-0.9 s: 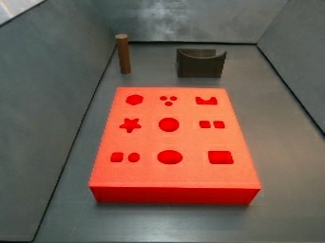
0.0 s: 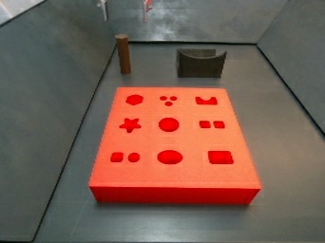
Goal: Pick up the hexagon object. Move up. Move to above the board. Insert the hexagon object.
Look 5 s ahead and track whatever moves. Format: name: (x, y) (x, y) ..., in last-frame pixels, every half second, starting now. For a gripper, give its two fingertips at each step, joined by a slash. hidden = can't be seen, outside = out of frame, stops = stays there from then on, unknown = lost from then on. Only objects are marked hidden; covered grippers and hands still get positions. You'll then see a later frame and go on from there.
brown hexagonal peg: (123, 54) (123, 54) (123, 54) (121, 54) (121, 52) (123, 46) (121, 30) (120, 8) hidden hidden hidden
gripper: (145, 21)/(111, 21) (136, 39)/(103, 41) (136, 48)/(105, 52) (128, 47)/(115, 49) (129, 47)/(115, 49) (131, 43)/(118, 45) (129, 25)/(114, 27) outside outside outside outside

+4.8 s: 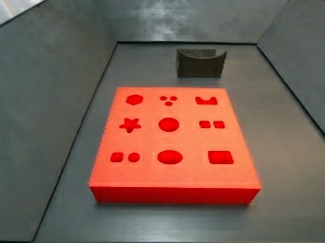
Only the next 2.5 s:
brown hexagonal peg: hidden hidden hidden hidden (140, 12) (129, 41)
gripper: outside outside outside outside outside (142, 34)/(119, 32)

